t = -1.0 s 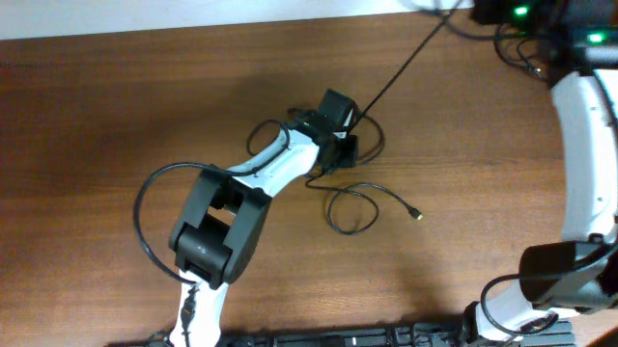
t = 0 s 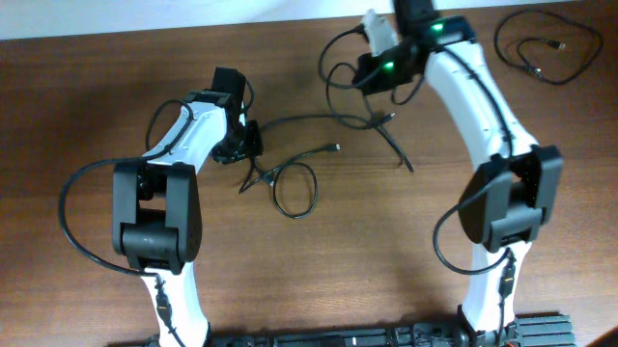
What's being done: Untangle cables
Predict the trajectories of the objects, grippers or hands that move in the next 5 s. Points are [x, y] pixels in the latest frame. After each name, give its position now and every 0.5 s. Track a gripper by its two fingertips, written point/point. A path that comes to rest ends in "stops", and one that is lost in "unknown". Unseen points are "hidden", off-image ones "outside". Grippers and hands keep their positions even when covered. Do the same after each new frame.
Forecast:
thin black cable: [290, 178] [290, 178] [290, 177] [289, 152] [289, 152] [289, 152] [289, 152] [289, 152] [287, 153] [305, 137] [358, 94]
thick black USB cable: [340, 128] [331, 150] [343, 143] [495, 96] [562, 108] [589, 164] [577, 168] stops
robot's left gripper: [241, 159]/[257, 154] [237, 159]/[264, 151] [236, 159]/[265, 151] [230, 160]/[270, 149] [230, 160]/[269, 149] [230, 160]/[269, 150] [232, 160]/[271, 148] [164, 119]/[206, 98] [89, 143]/[140, 109] [108, 193]/[153, 159] [107, 191]/[152, 156]
robot's right gripper: [356, 82]/[357, 82] [292, 109]/[319, 97] [334, 112]/[338, 109] [497, 69]/[497, 69] outside outside [522, 98]/[552, 118] [302, 144]/[322, 123] [255, 175]/[269, 136] [271, 171]/[272, 141] [317, 127]/[317, 127]

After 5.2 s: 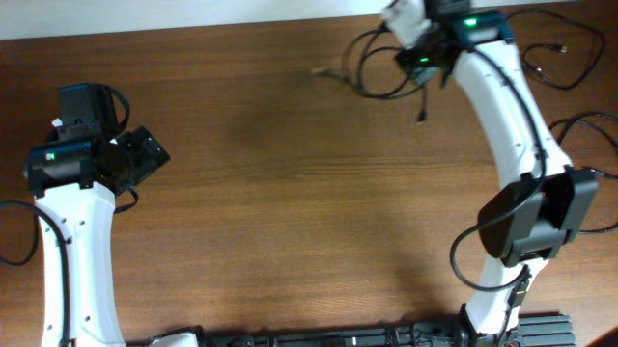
thin black cable: [379, 77] [420, 69] [415, 74] stops
robot's left gripper: [107, 191]/[152, 156] [107, 191]/[152, 156] [107, 191]/[152, 156] [107, 191]/[151, 156] [107, 191]/[152, 156] [107, 191]/[152, 156] [107, 191]/[151, 156] [107, 191]/[151, 156] [110, 174]/[155, 137] [170, 211]/[211, 194] [133, 207]/[180, 192]
robot's right gripper: [409, 58]/[409, 58] [429, 65]/[436, 60] [443, 64]/[491, 48] [457, 177]/[517, 160] [444, 159]/[496, 151] [443, 159]/[494, 155] [470, 174]/[527, 176] [457, 185]/[510, 186] stops

